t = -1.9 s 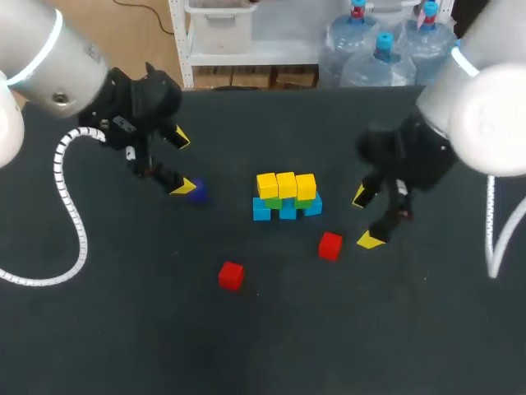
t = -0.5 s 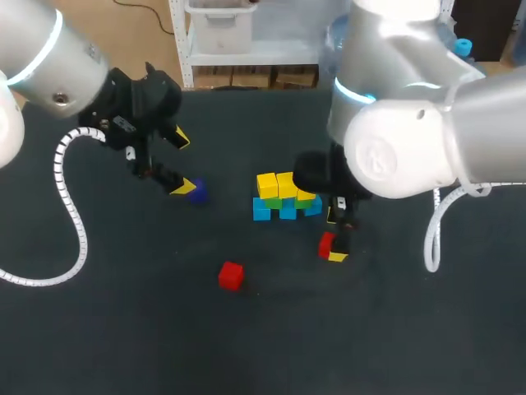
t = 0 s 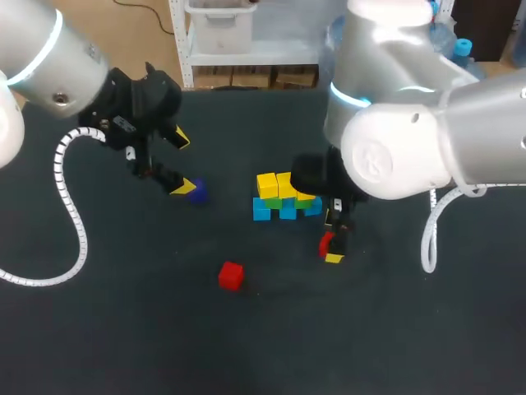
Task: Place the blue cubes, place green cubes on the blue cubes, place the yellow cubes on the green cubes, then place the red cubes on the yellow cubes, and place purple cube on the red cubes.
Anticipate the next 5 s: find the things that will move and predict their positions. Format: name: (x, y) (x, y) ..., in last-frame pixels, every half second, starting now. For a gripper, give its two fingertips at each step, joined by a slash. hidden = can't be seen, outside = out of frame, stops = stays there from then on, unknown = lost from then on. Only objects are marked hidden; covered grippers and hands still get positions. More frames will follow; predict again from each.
red cube: (330, 246) (330, 246) (330, 245) (330, 243) (334, 240) (348, 202) (320, 180) (304, 173) (298, 171) stops
robot's right gripper: (334, 259)/(333, 225) (331, 263)/(332, 229) (332, 263)/(333, 231) (333, 253)/(333, 240) (336, 247)/(335, 235) (351, 213)/(350, 199) (327, 187)/(324, 172) (307, 183)/(305, 169) (303, 180)/(300, 165) stops

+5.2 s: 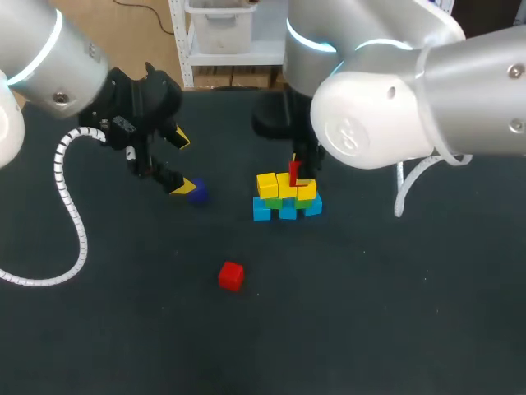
robot's right gripper: (302, 181)/(300, 167) (303, 182)/(301, 168) (302, 181)/(299, 167) (301, 180)/(299, 166) (302, 180)/(300, 166) (302, 181)/(300, 167) (302, 183)/(299, 164) (307, 177)/(303, 138) (331, 174)/(329, 158) (325, 172)/(325, 172) (317, 173)/(317, 173)

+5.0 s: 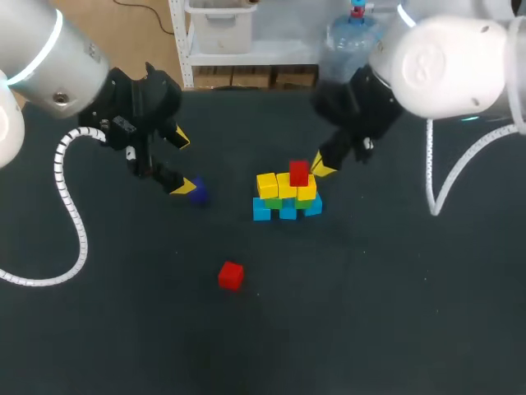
robot's left gripper: (184, 145)/(189, 187) (184, 145)/(189, 187) (184, 145)/(189, 187) (184, 145)/(189, 187) (184, 145)/(189, 187) (184, 145)/(189, 187) (190, 174)/(189, 219) (212, 225)/(210, 271) (227, 245)/(221, 289) (227, 251)/(226, 296) (230, 262)/(224, 308)
robot's right gripper: (317, 173)/(317, 173) (313, 171)/(313, 171) (326, 159)/(326, 159) (375, 163)/(373, 145) (388, 179)/(372, 139) (381, 172)/(363, 135) stops

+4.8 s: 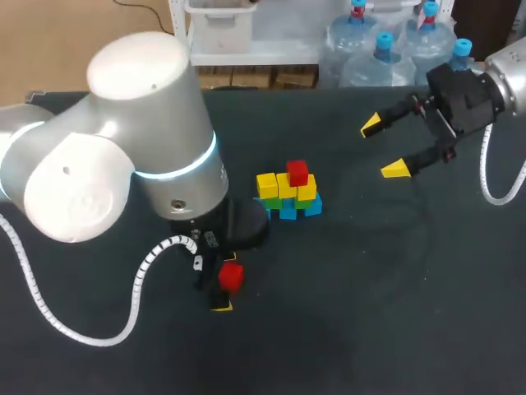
red cube: (231, 276) (231, 276) (231, 276) (231, 276) (231, 276) (231, 276) (230, 278) (228, 251) (230, 198) (239, 168) (256, 159)
robot's left gripper: (229, 259)/(225, 305) (232, 258)/(227, 304) (232, 257)/(224, 305) (236, 258)/(226, 304) (235, 259)/(225, 304) (236, 259)/(226, 303) (232, 270)/(226, 297) (223, 265)/(222, 279) (223, 179)/(224, 195) (235, 159)/(235, 175) (250, 151)/(251, 166)

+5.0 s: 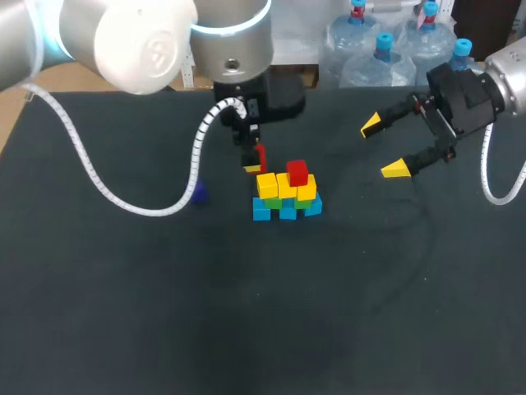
red cube: (256, 159) (267, 163) (275, 170) (277, 174) stops
robot's left gripper: (250, 151)/(251, 166) (264, 158)/(264, 171) (271, 165)/(272, 178) (273, 169)/(274, 182) (274, 169)/(275, 182) (275, 171)/(276, 184) (273, 169)/(274, 182) (273, 169)/(274, 182) (274, 168)/(275, 180) (274, 159)/(277, 185) (266, 147)/(270, 184)

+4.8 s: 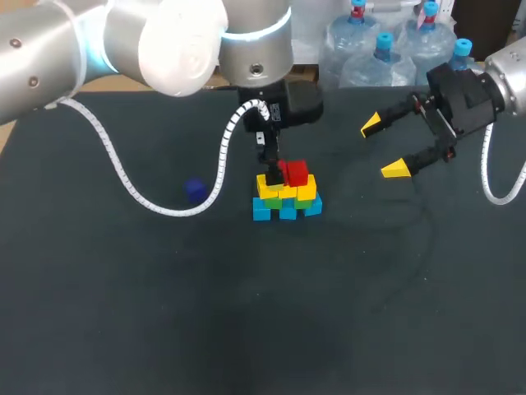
robot's left gripper: (273, 150)/(277, 187) (242, 139)/(247, 177) (193, 158)/(206, 196) (192, 169)/(207, 200) (186, 169)/(200, 199) (193, 175)/(207, 203) (193, 178)/(207, 206) (191, 177)/(206, 205) (187, 169)/(200, 199) (189, 167)/(203, 197) (189, 174)/(203, 204)

